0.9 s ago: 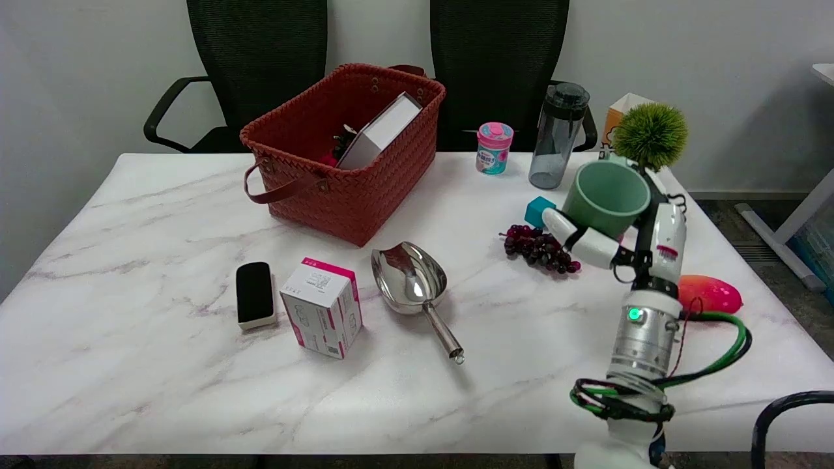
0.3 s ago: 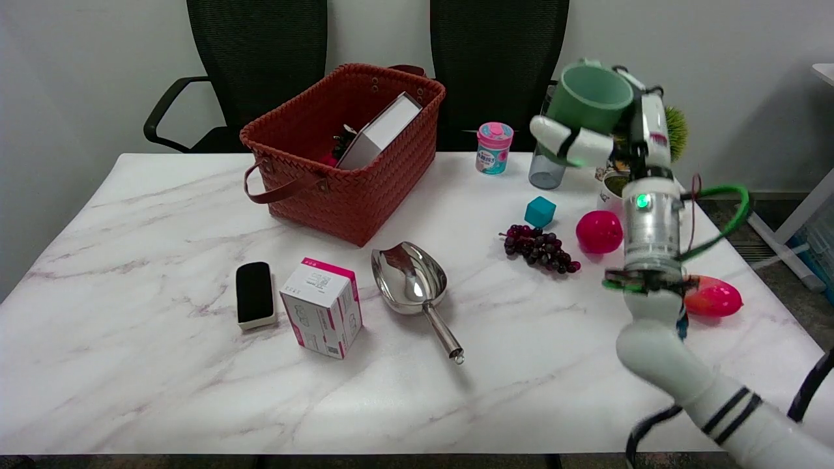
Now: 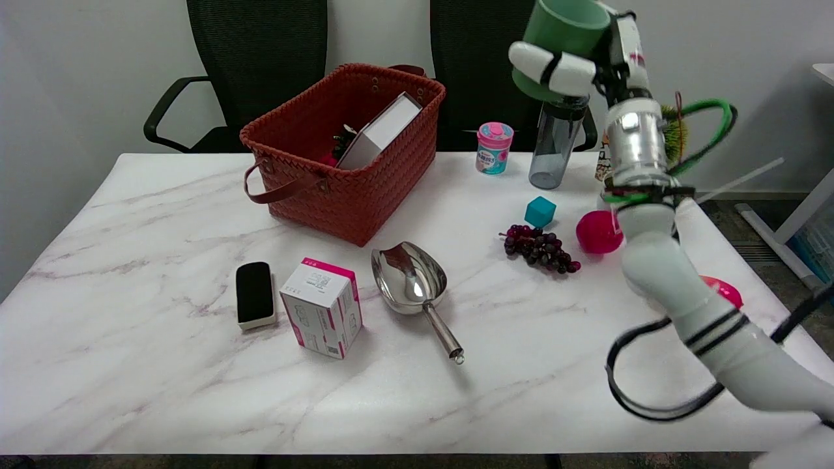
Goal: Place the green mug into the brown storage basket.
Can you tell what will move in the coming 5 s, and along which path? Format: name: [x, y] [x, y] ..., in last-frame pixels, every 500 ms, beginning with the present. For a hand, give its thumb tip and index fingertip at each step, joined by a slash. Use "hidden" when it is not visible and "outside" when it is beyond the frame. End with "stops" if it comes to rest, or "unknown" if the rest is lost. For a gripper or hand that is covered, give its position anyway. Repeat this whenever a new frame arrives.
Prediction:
green mug: [559, 47] [482, 0] [390, 1] [325, 15] [296, 50] [316, 94] [321, 110] [317, 114] [310, 159] [307, 166] [306, 167]
robot hand: [515, 52]/[563, 0] outside outside [290, 17]/[305, 1] [265, 63]/[290, 19] [288, 112]/[307, 69] [294, 129]/[310, 85] [294, 137]/[306, 84] [299, 141]/[299, 85] [301, 118]/[300, 52] [328, 89]/[334, 27]

